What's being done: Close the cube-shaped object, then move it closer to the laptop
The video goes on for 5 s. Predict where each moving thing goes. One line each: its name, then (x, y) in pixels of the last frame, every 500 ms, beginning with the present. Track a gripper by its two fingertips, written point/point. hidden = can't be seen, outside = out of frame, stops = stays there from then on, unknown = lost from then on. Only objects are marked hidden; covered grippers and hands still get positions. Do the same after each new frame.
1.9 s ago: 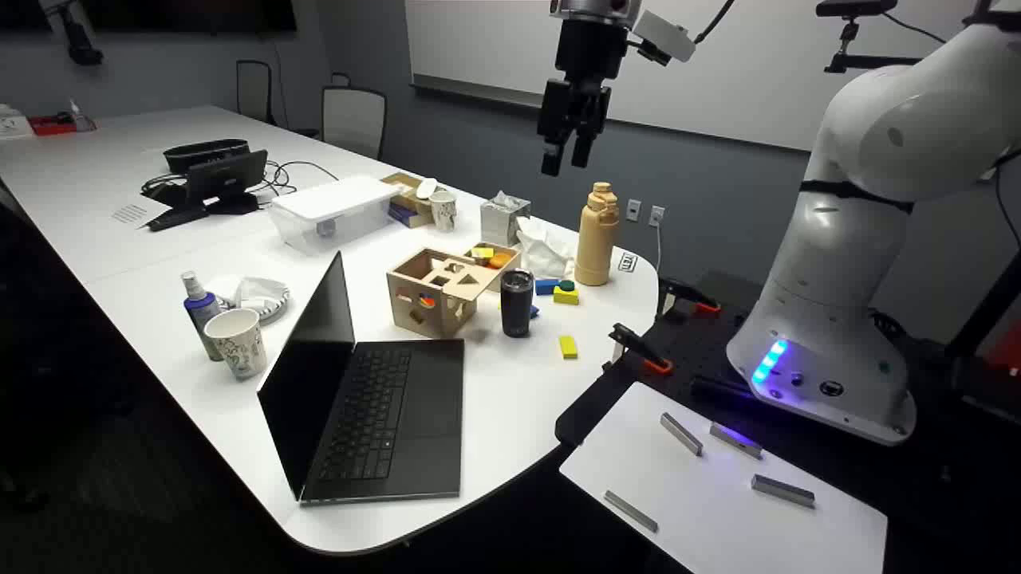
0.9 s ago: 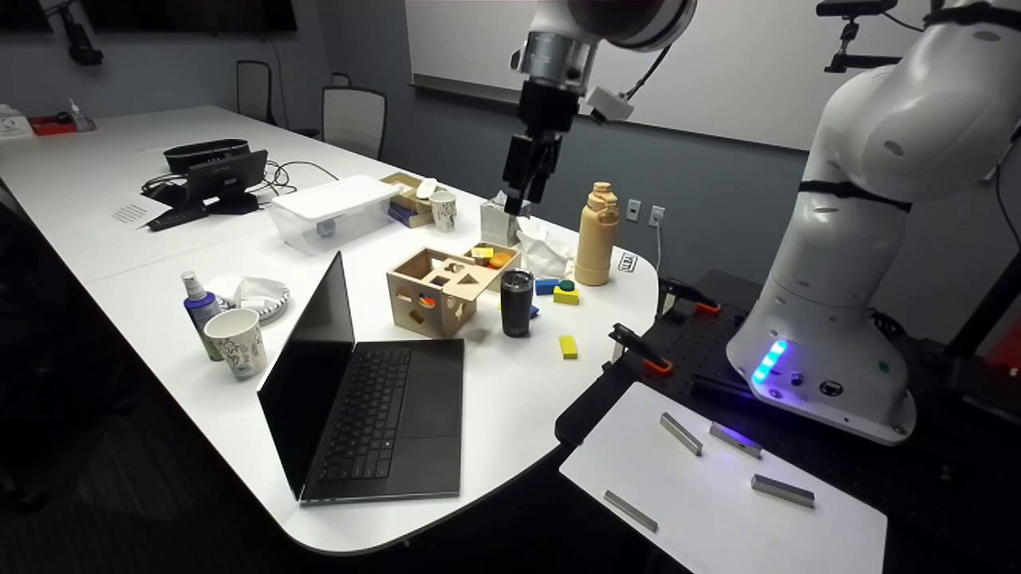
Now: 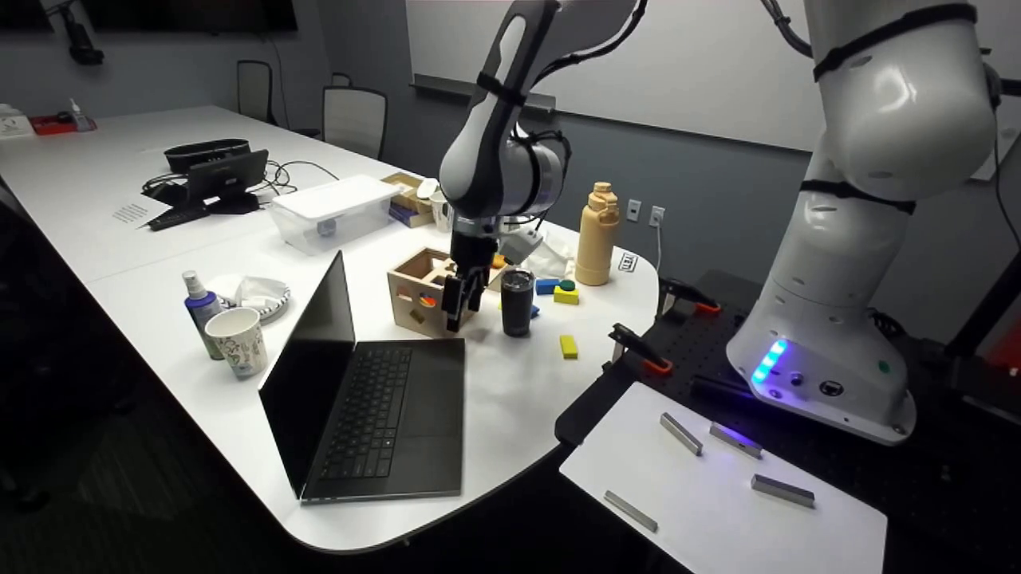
gripper: (473, 309)/(456, 328) (473, 296)/(454, 318) (460, 285)/(440, 309) (470, 267)/(449, 292) (486, 273)/(465, 299) (489, 282)/(468, 307) (471, 281)/(449, 305) (456, 276)/(433, 300) (435, 263)/(411, 287) (426, 268)/(403, 294) (430, 273)/(410, 300)

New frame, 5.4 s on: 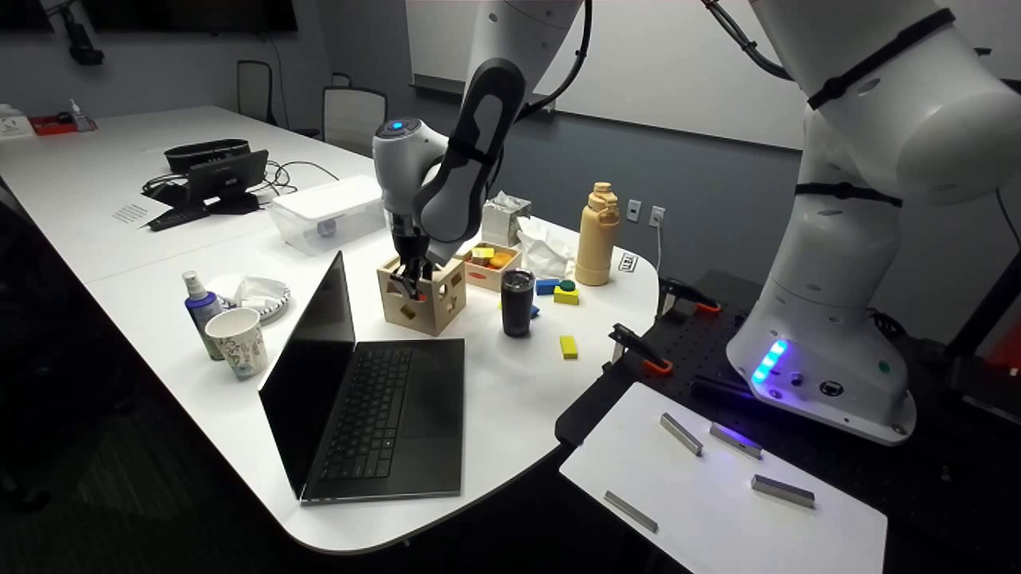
wooden shape-sorter cube: (421, 293) (420, 292) (414, 277) (420, 269) (436, 282) (465, 315) (496, 340) (511, 342) (524, 345) (517, 355) (514, 356)
gripper: (426, 282)/(415, 297) (423, 285)/(419, 290) (421, 274)/(416, 280) (420, 254)/(415, 260) (436, 268)/(431, 274) (471, 295)/(466, 302) (511, 336)/(507, 344) (532, 345)/(528, 353) (535, 336)/(531, 343) (526, 351)/(522, 357) (517, 346)/(503, 369)

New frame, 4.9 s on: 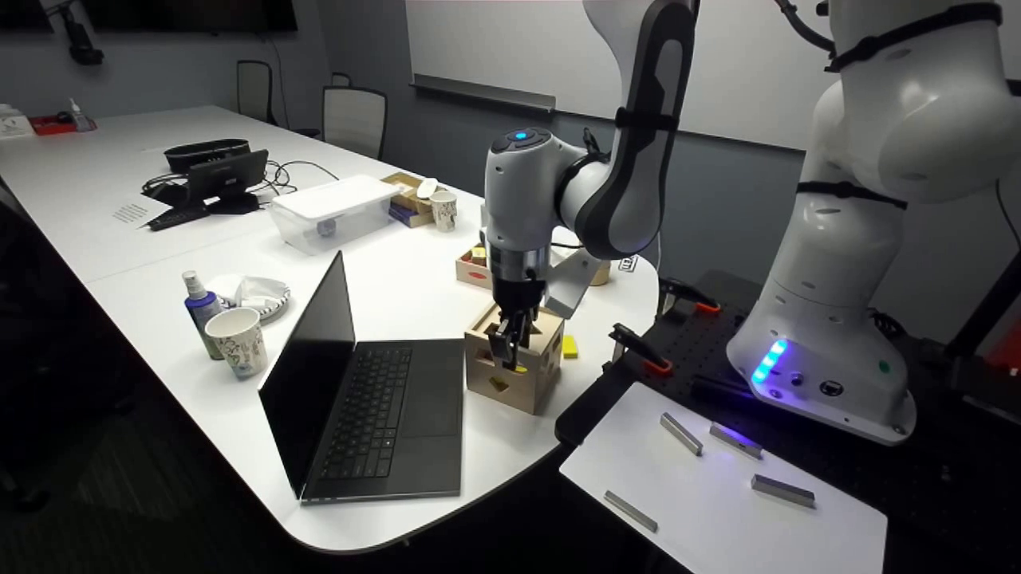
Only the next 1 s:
gripper: (520, 347)/(509, 366) (495, 311)/(469, 338) (475, 248)/(444, 264)

